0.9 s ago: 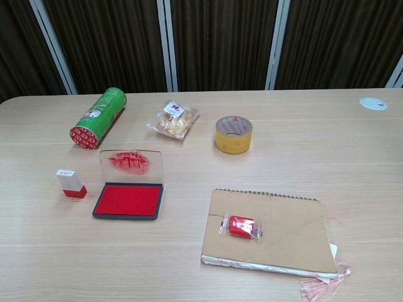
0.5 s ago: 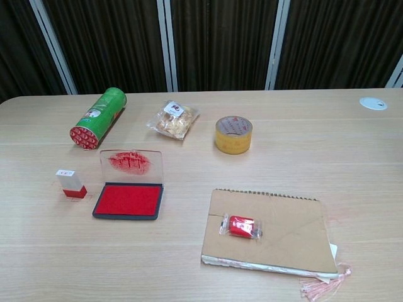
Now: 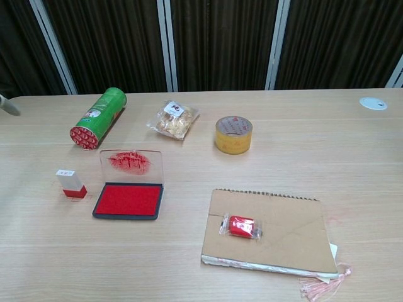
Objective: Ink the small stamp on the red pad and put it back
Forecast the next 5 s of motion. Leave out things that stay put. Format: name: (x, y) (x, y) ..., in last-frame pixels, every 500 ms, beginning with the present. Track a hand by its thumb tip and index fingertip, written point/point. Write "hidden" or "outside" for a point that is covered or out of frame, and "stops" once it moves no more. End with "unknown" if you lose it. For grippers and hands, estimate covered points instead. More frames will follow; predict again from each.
small white stamp with red base: (72, 184) (72, 184) (72, 184) (72, 184) (73, 183) (73, 183) (78, 178) (99, 175) (115, 183) (118, 190) (118, 191)
left robot hand: (0, 151)/(19, 115) (39, 181)/(55, 150) (59, 177)/(69, 158) (61, 182)/(72, 167) (66, 181)/(75, 169) (69, 181)/(76, 171) (73, 176)/(79, 165) (94, 173)/(99, 161) (111, 182)/(117, 170) (116, 189)/(121, 177) (116, 191)/(120, 177)

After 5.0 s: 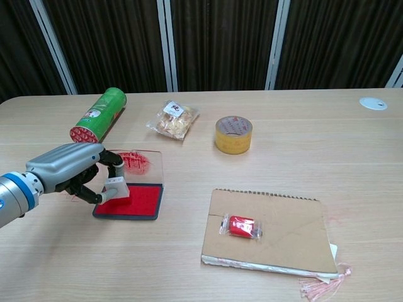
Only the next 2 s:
small white stamp with red base: (118, 191) (97, 159) (60, 170) (63, 179) (64, 183)
left robot hand: (116, 191)/(120, 177) (93, 157)/(97, 142) (58, 167)/(62, 155) (60, 178)/(64, 166) (61, 189)/(70, 168)

